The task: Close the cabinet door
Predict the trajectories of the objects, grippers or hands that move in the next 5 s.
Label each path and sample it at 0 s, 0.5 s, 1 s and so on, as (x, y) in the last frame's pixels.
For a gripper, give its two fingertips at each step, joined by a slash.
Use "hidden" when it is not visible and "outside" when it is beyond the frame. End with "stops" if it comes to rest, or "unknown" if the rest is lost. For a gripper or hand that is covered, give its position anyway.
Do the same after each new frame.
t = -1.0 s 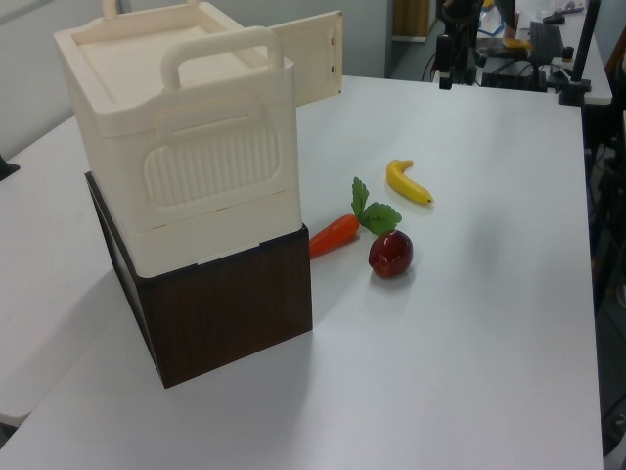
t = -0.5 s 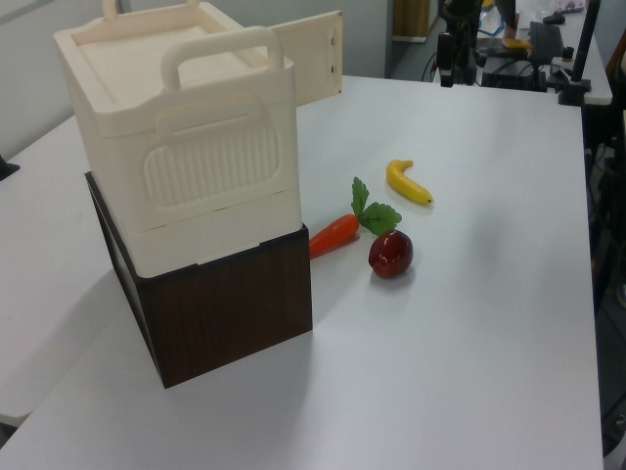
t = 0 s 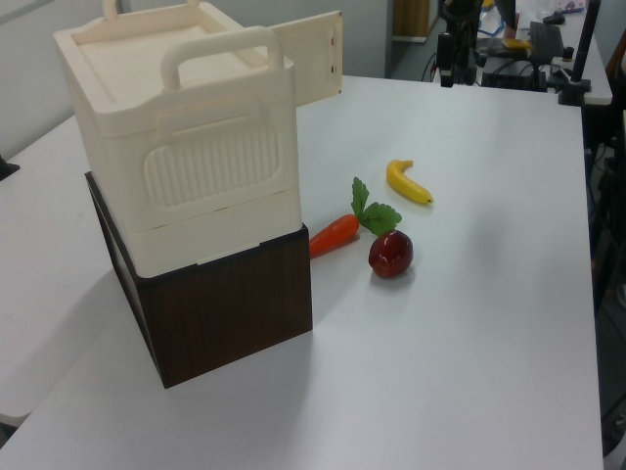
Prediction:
cream plastic cabinet door: (289, 68) (289, 68) (289, 68) (289, 68) (289, 68) (289, 68) (289, 68) (301, 79) (303, 87) (294, 99) (269, 110)
gripper: (463, 71)/(448, 89) (457, 85)/(454, 89) (450, 81)/(450, 81) (411, 22)/(411, 22) outside (314, 7)/(314, 7) (313, 17)/(313, 17) (322, 24)/(322, 24) (333, 50)/(332, 50) (327, 66)/(327, 67) (320, 90)/(320, 90)

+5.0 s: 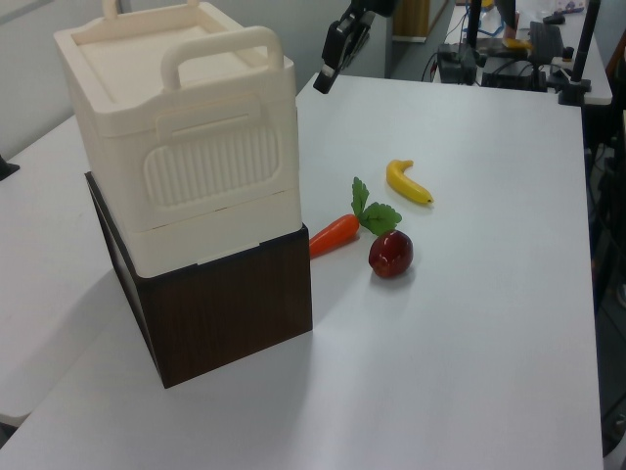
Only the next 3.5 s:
gripper: (320, 91)/(320, 91) (301, 81)/(301, 81) (284, 95)/(284, 95) (273, 86)/(273, 86) (273, 87)/(273, 87) (309, 101)/(309, 101) (400, 105)/(400, 105) (443, 79)/(442, 81)

